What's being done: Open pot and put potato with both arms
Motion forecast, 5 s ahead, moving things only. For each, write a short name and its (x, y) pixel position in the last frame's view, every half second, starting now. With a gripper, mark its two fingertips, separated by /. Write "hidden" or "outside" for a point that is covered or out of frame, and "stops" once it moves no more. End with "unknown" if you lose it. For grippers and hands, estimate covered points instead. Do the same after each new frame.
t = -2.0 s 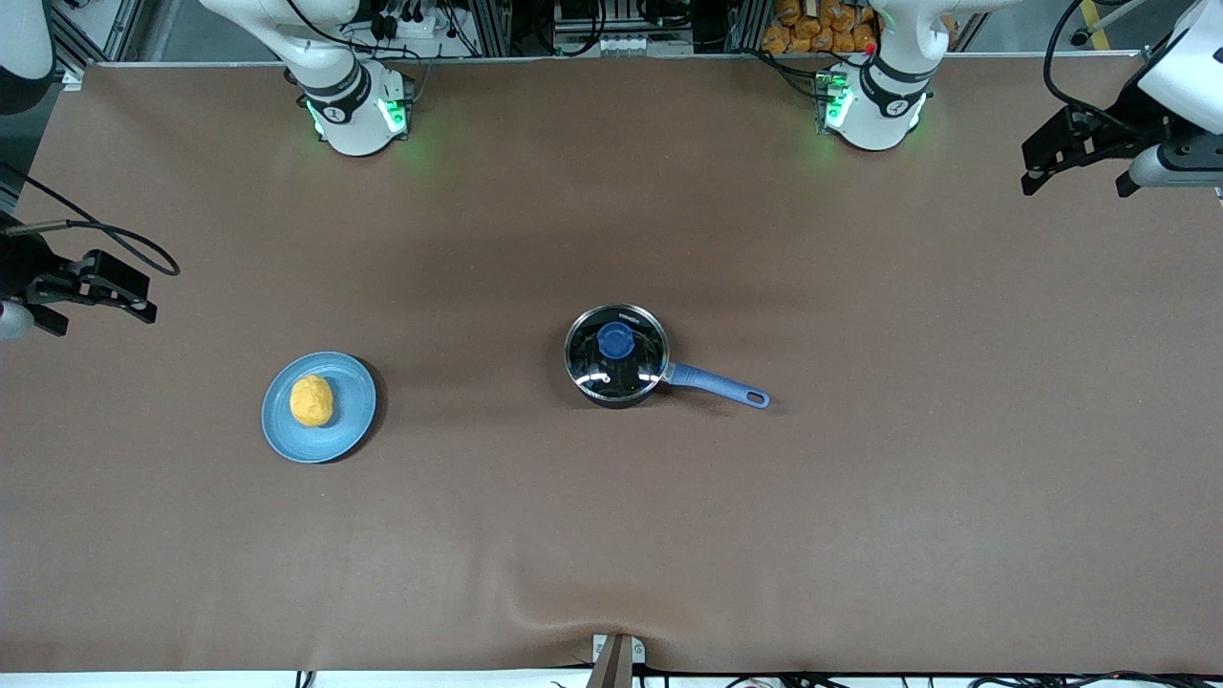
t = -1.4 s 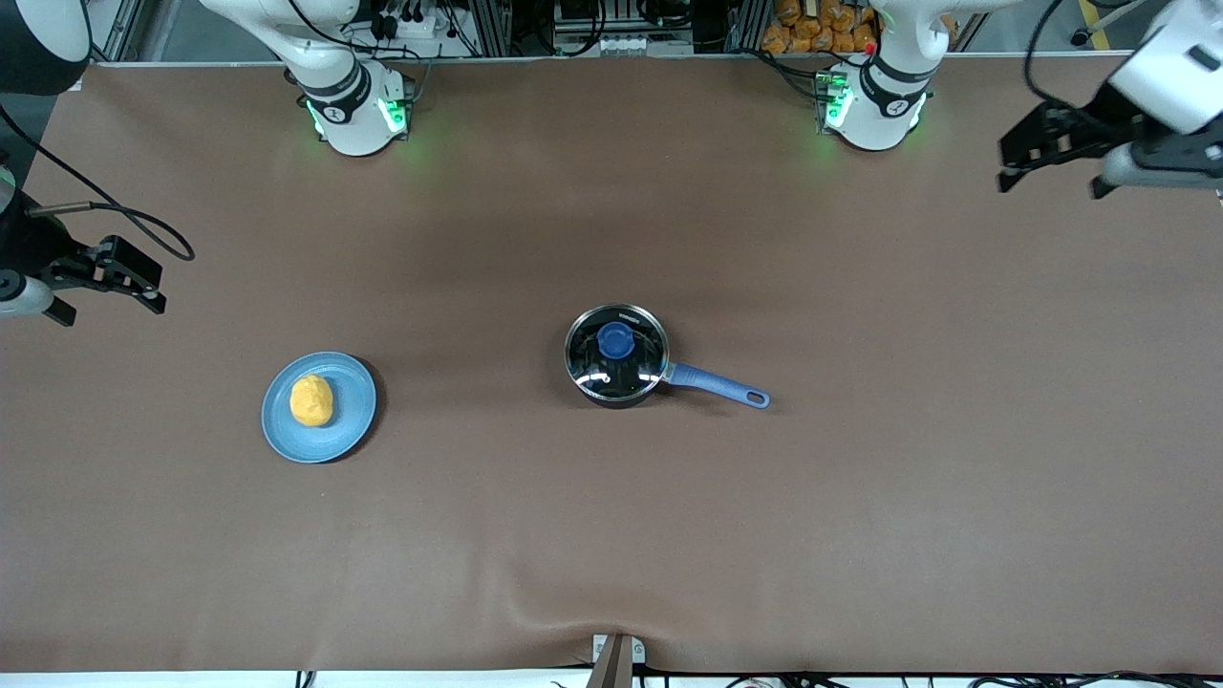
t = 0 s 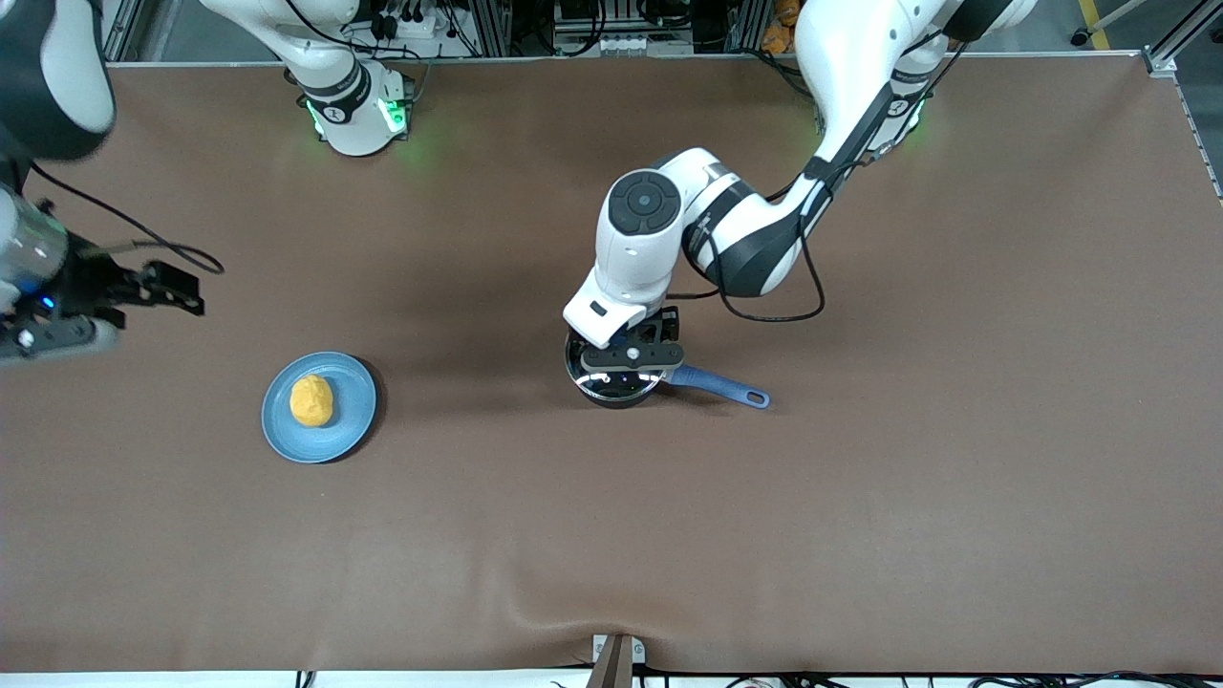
glass lid with blue knob: (617, 352) (617, 352) (617, 352) (618, 352) (626, 361) (668, 374) (762, 348) (833, 334) (889, 335) (919, 354) (923, 371)
yellow potato: (311, 399) (311, 399) (311, 399) (311, 399) (311, 400) (320, 404) (349, 405) (455, 379) (563, 354) (601, 355) (614, 355)
robot's left gripper: (590, 346)/(648, 345) (586, 345)/(640, 342) (589, 348)/(644, 344) (592, 346)/(642, 343) (600, 352)/(633, 349) (643, 381)/(682, 376) (740, 349)/(783, 343) (833, 334)/(876, 329) (870, 334)/(909, 328) (917, 363)/(954, 360) (915, 373)/(949, 374)
robot's right gripper: (129, 323)/(201, 310) (210, 377)/(270, 364) (270, 406)/(321, 392) (283, 410)/(332, 395) (287, 409)/(333, 395) (298, 411)/(327, 403) (320, 411)/(352, 403) (437, 371)/(471, 369) (558, 354)/(591, 354) (594, 359)/(626, 358) (603, 357)/(633, 356)

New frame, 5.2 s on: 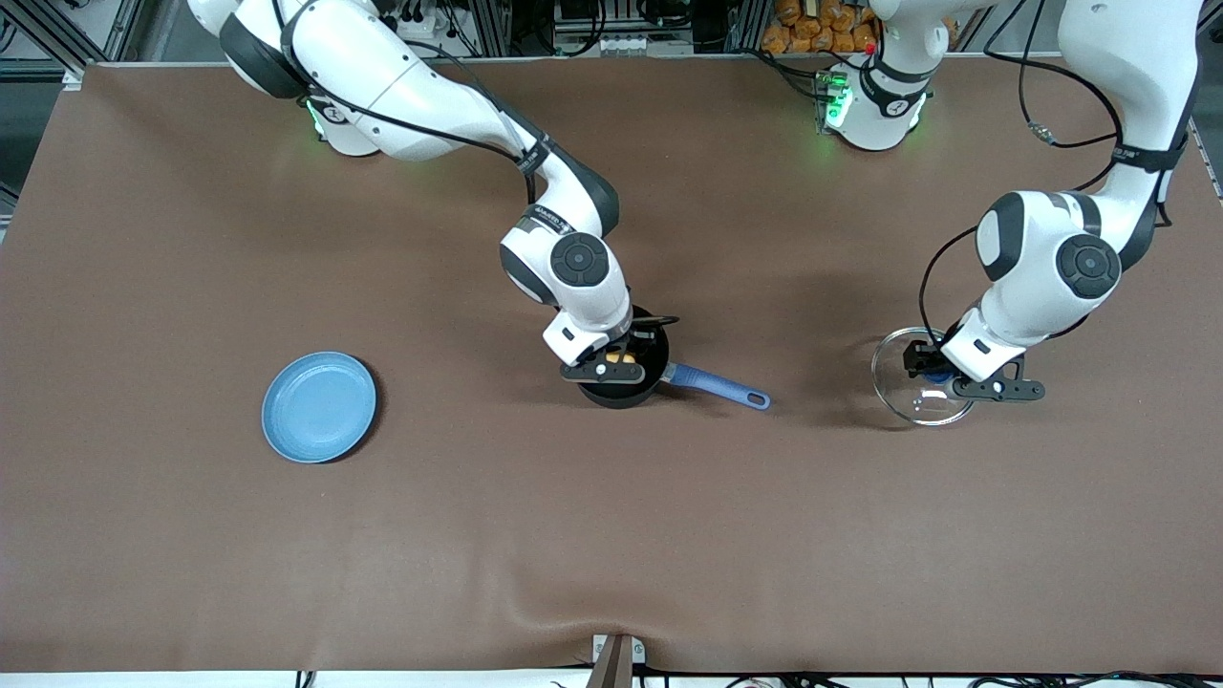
glass lid with blue knob: (925, 376) (905, 390) stops
robot's left gripper: (912, 374)/(945, 376) (895, 389)/(926, 391) (879, 397)/(932, 403) (936, 319)/(1012, 330) (985, 279)/(1067, 290) (1020, 269)/(1101, 276) (1025, 268)/(1105, 270) (1031, 233)/(1115, 233) (1015, 213)/(1096, 213) (1010, 206)/(1091, 206) (1033, 203)/(1116, 201)
robot's right gripper: (605, 356)/(635, 357) (608, 359)/(637, 360) (597, 361)/(646, 363) (567, 358)/(621, 362) (430, 356)/(497, 370) (257, 342)/(334, 352) (123, 348)/(201, 344) (99, 322)/(177, 319) (73, 313)/(150, 312) stops

